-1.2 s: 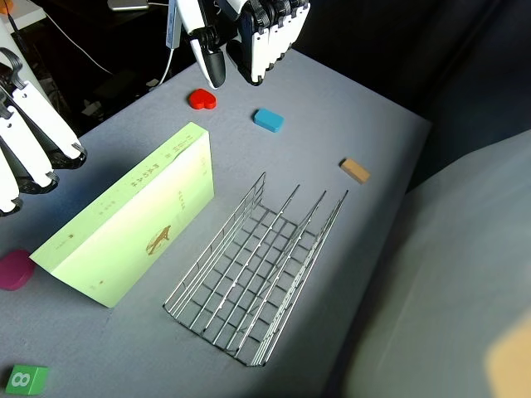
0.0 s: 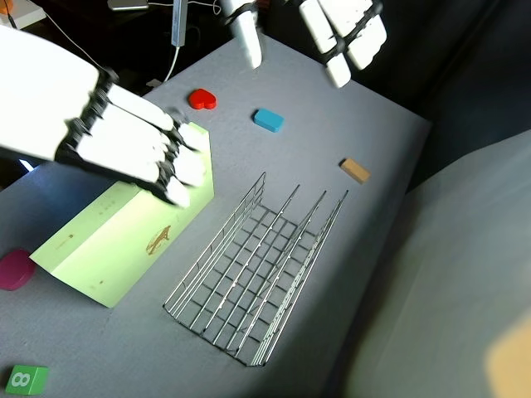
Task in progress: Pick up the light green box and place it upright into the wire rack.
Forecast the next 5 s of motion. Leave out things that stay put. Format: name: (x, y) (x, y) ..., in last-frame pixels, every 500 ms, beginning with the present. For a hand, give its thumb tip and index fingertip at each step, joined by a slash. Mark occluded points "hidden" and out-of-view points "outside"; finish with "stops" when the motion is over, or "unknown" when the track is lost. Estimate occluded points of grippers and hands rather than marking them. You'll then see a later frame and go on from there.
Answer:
light green box: (133, 215) (133, 215) (133, 215) (133, 215) (134, 216) (134, 216) (125, 207) (115, 198) (152, 203) (200, 211) (219, 216)
left robot hand: (112, 153)/(189, 141) (122, 163)/(200, 156) (133, 172)/(211, 171) (137, 176)/(206, 180) (137, 177)/(191, 183) (137, 178)/(175, 187) (126, 163)/(168, 171) (114, 148)/(162, 155) (153, 151)/(204, 154) (203, 158)/(259, 158) (225, 165)/(271, 170)
right robot hand: (256, 66)/(341, 84) (257, 67)/(337, 88) (259, 69)/(332, 93) (260, 69)/(331, 94) (261, 69)/(331, 94) (261, 69)/(332, 94) (257, 70)/(327, 97) (253, 72)/(321, 101) stops

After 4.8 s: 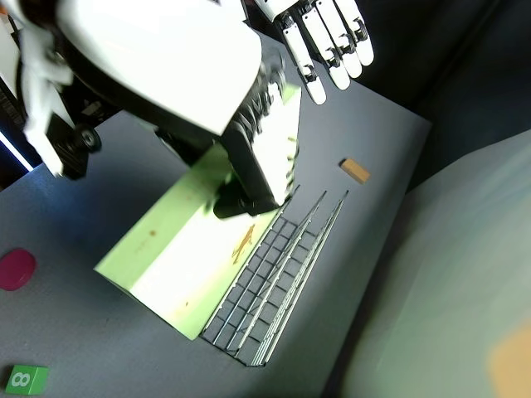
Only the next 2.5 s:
light green box: (213, 215) (227, 217) (223, 232) (223, 244) (227, 244) (228, 245)
left robot hand: (220, 162)/(269, 163) (232, 170)/(275, 180) (227, 187)/(265, 198) (228, 200)/(265, 214) (227, 203)/(272, 214) (216, 207)/(281, 213)
right robot hand: (252, 72)/(320, 101) (253, 73)/(321, 103) (251, 75)/(319, 104) (242, 78)/(311, 108) (225, 85)/(293, 118) (210, 92)/(278, 127)

